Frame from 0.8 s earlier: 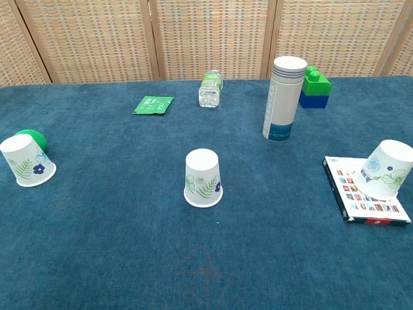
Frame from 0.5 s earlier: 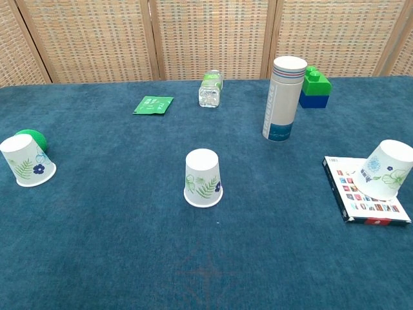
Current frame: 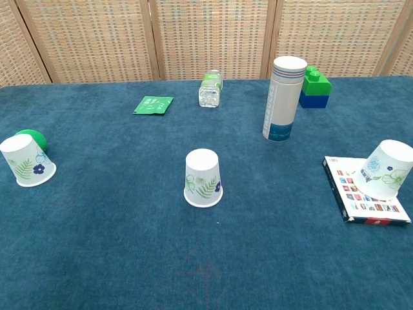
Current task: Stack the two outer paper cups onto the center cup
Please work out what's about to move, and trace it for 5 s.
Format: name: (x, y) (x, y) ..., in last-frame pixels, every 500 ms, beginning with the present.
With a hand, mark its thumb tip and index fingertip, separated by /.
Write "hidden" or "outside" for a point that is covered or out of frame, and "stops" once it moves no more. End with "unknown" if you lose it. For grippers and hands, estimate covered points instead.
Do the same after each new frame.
white paper cup with fern and blue flowers: (28, 161) (28, 161) (28, 161) (26, 160) (64, 127) (110, 103) (176, 121) (190, 138) (201, 156) (203, 174) (203, 174)
left robot hand: outside (18, 165)/(39, 120) (29, 166)/(44, 131) (28, 154)/(35, 133) (61, 121)/(72, 95) (104, 99)/(119, 69) (175, 119)/(191, 90) (190, 137)/(208, 109) (196, 144)/(229, 96) (135, 114)/(167, 31) outside

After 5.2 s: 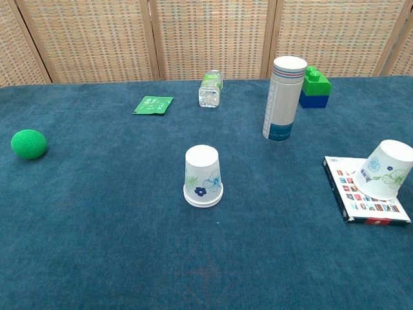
white paper cup with green flower: (384, 170) (384, 170) (384, 171) (371, 159) (337, 129) (245, 121) (197, 137) (200, 136) (202, 161) (203, 170) (203, 170)
right robot hand: outside (410, 172)/(371, 119) (403, 176)/(373, 140) (388, 163)/(368, 134) (356, 134)/(336, 101) (260, 124)/(238, 91) (206, 139)/(187, 107) (208, 139)/(188, 108) (217, 149)/(173, 91) (247, 145)/(197, 75) (286, 136)/(236, 58)

